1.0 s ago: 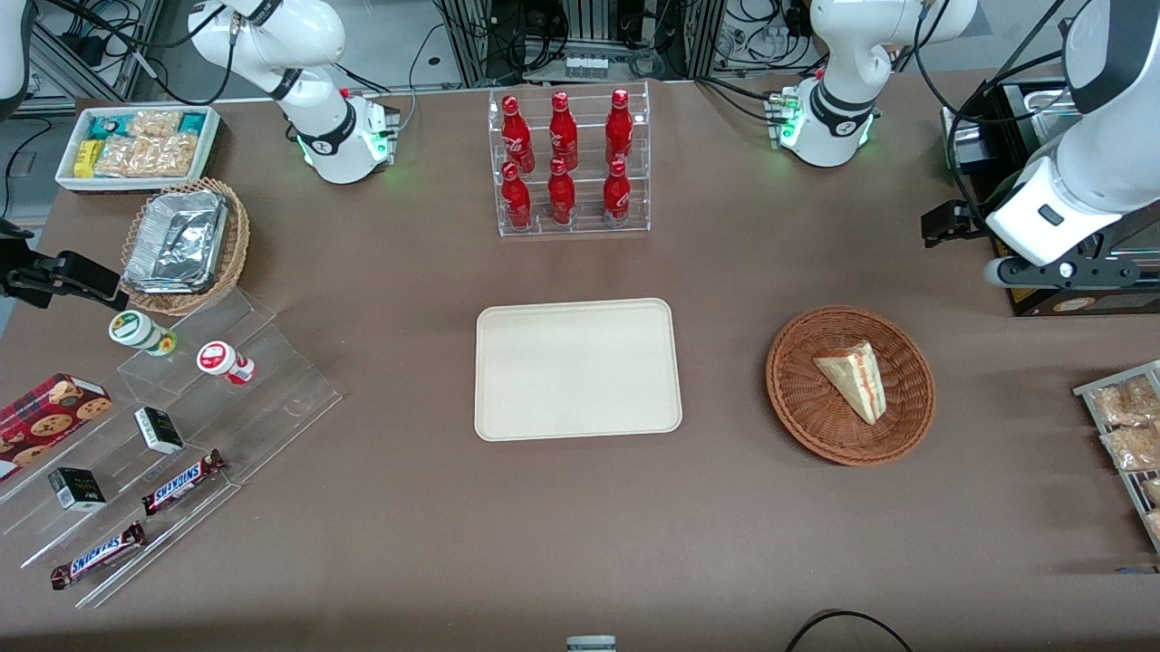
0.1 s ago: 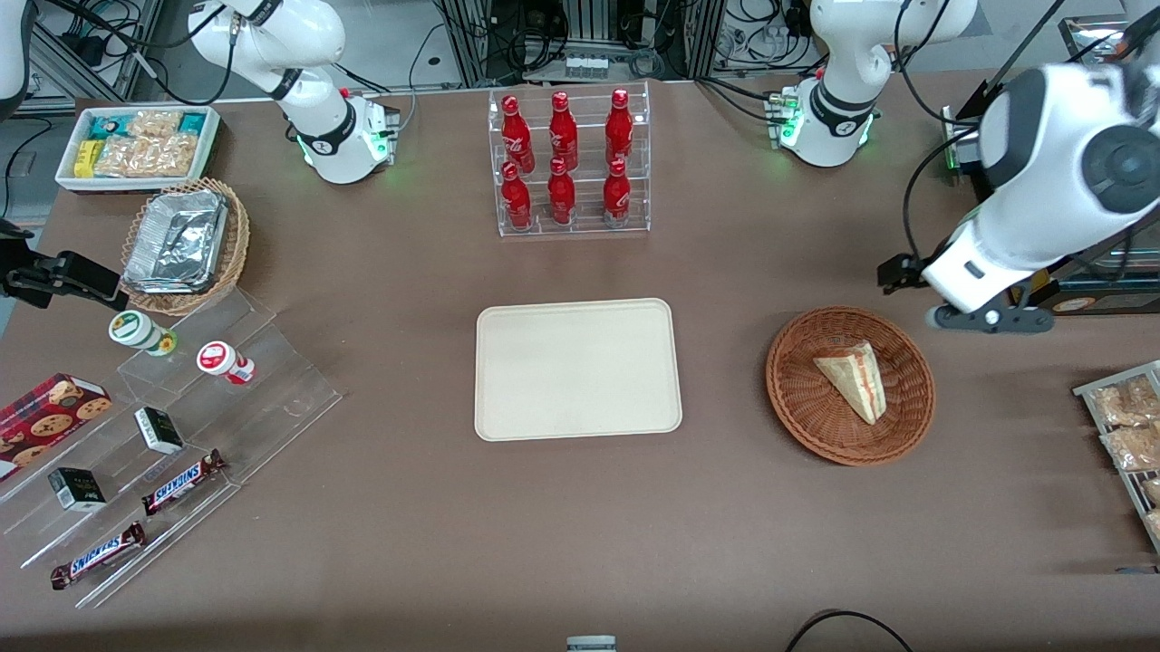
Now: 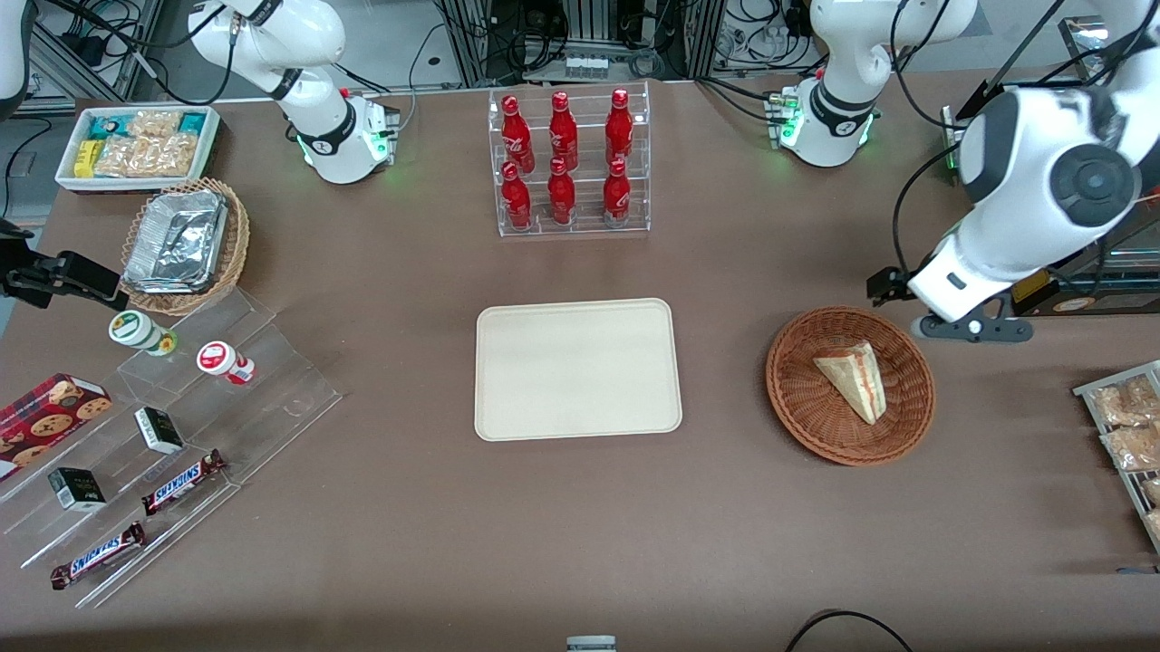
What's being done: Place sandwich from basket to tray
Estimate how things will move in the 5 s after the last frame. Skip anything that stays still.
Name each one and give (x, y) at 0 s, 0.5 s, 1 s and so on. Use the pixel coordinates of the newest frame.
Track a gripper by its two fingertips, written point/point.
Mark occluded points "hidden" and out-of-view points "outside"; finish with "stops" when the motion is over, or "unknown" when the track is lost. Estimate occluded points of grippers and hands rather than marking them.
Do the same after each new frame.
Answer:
wrapped triangular sandwich: (855, 379) (855, 379) (855, 379) (855, 379) (857, 380) (826, 378) (772, 373) (719, 370) (670, 372) (620, 375) (584, 377)
right gripper: (930, 331)/(1008, 331) (900, 358)/(966, 356) (901, 381)/(954, 358) (891, 389)/(940, 364) (886, 392)/(932, 368) (852, 390)/(893, 371) (797, 386)/(829, 374) (741, 382)/(766, 377) (680, 384)/(704, 377) (620, 385)/(643, 378) (579, 385)/(604, 377)

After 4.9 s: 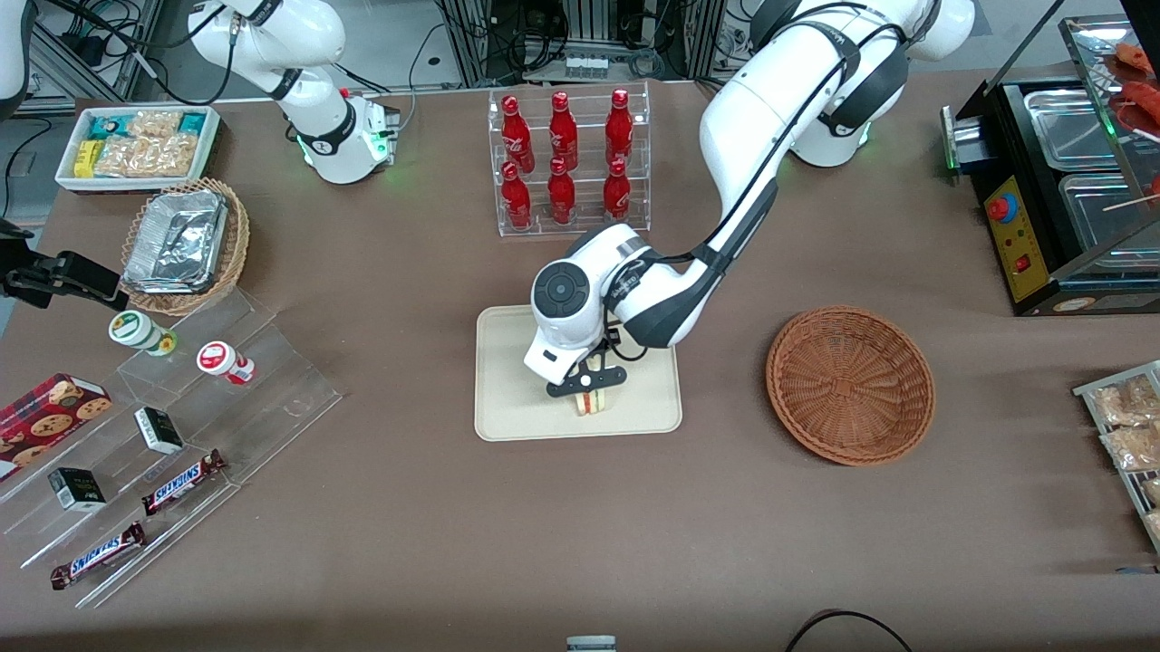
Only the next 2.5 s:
right gripper: (576, 386)/(598, 379) (586, 383)/(620, 374) (596, 379)/(642, 369) (630, 371)/(687, 362) (760, 342)/(825, 342) (891, 314)/(963, 322)

